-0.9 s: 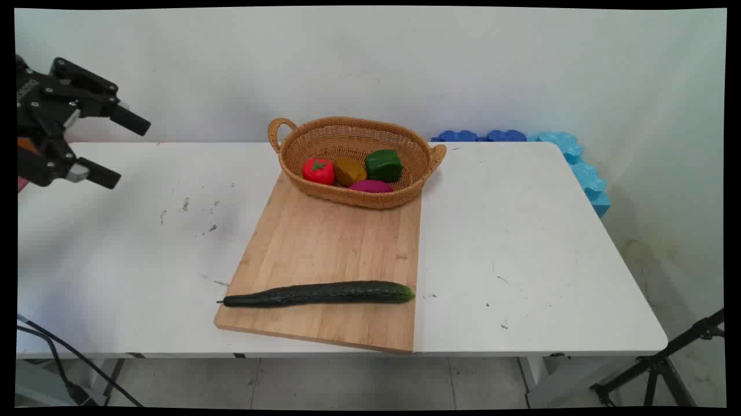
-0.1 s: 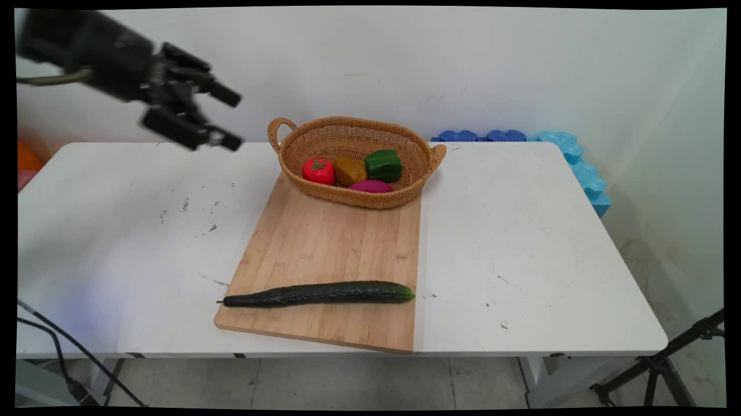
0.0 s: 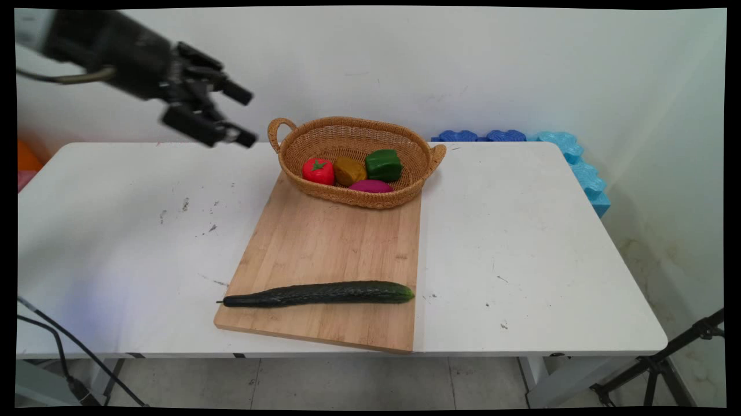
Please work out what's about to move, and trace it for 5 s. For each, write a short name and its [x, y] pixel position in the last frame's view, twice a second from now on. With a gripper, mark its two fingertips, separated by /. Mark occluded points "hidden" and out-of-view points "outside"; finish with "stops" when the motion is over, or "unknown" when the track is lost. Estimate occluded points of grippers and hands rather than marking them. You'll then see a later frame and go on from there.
green bell pepper: [383, 165] [383, 165] [383, 165] [383, 165] [383, 165] [383, 165] [383, 166] [384, 153] [385, 136] [381, 129] [357, 153]
robot gripper: [254, 142]/[250, 99] [327, 125]/[318, 95] [356, 132]/[366, 128] [371, 144]/[376, 138] [386, 156]/[385, 147] [393, 172]/[390, 158] [393, 170]/[390, 159] [392, 156]/[391, 146] [391, 141]/[393, 130] [385, 133]/[389, 121] [358, 158]/[364, 139]

